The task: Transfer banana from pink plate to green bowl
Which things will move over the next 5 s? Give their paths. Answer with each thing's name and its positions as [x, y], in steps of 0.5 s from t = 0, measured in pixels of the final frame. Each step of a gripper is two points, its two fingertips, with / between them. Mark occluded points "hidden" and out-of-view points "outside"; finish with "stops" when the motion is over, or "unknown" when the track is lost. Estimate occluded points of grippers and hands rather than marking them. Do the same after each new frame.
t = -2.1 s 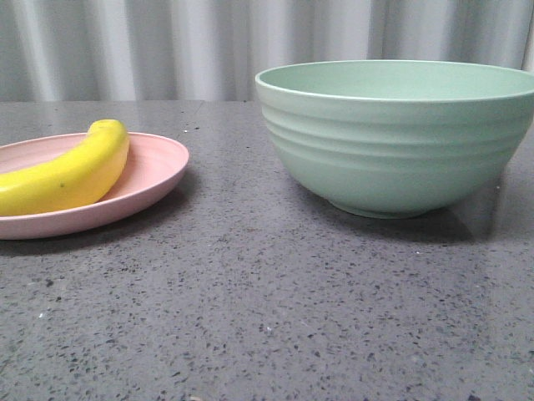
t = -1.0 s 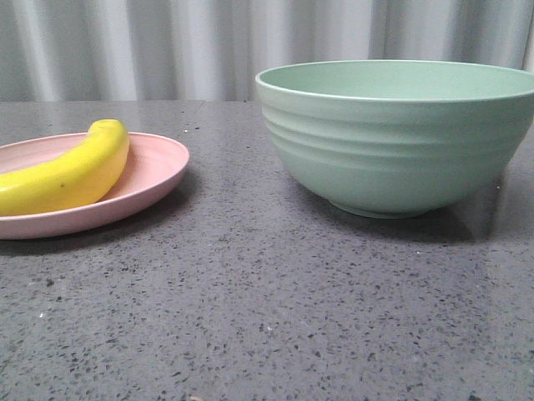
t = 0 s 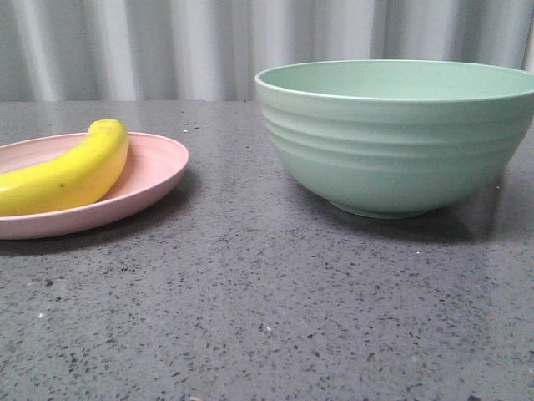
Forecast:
yellow banana: [62, 177] [62, 177] [62, 177] [62, 177] [62, 177] [62, 177] [62, 177] [61, 169] [59, 150] [56, 130] [105, 97]
left gripper: outside outside outside outside outside outside outside [58, 126]/[30, 123] [72, 128]/[46, 116] [87, 129]/[61, 109] [150, 109]/[123, 85]

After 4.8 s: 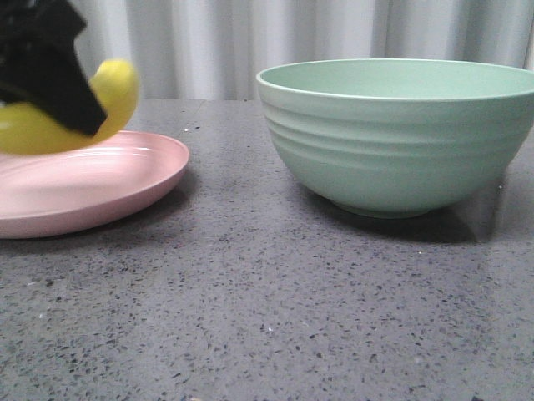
yellow banana: [55, 119] [179, 64] [224, 48] [222, 49] [246, 45] [356, 35] [397, 86] [379, 104] [382, 109] stops
left gripper: [96, 130]/[71, 105] [230, 77]/[202, 54] [282, 58]/[250, 37] [283, 61]/[251, 38] outside outside outside outside outside outside outside
right gripper: outside outside outside [310, 8]/[352, 13] outside outside [372, 33]/[426, 29] [364, 25]/[417, 31] outside outside outside

